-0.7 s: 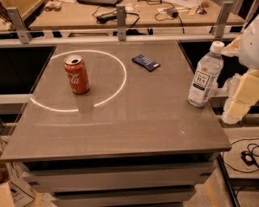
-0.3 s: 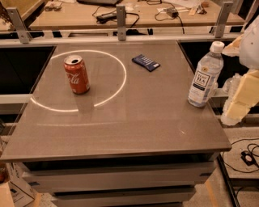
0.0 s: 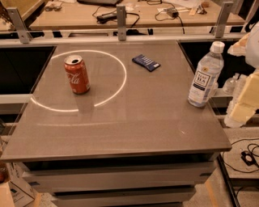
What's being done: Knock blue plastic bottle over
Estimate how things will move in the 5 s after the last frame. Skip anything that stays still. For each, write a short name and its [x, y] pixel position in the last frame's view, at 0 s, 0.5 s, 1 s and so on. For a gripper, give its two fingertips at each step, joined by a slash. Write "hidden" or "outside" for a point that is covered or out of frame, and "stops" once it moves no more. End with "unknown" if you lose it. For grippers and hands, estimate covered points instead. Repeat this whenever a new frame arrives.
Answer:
clear plastic bottle with blue-white label: [205, 77] [205, 77] [205, 77] [205, 77] [205, 77] [205, 77] [203, 76] [201, 74] [198, 72] [174, 70] [169, 73]
robot gripper: [229, 51]/[229, 125] [250, 54]/[247, 131] outside outside outside [241, 61]/[242, 114] [228, 58]/[231, 108] [209, 52]/[214, 99] [190, 47]/[197, 90] [172, 40]/[177, 82] [162, 40]/[168, 82]

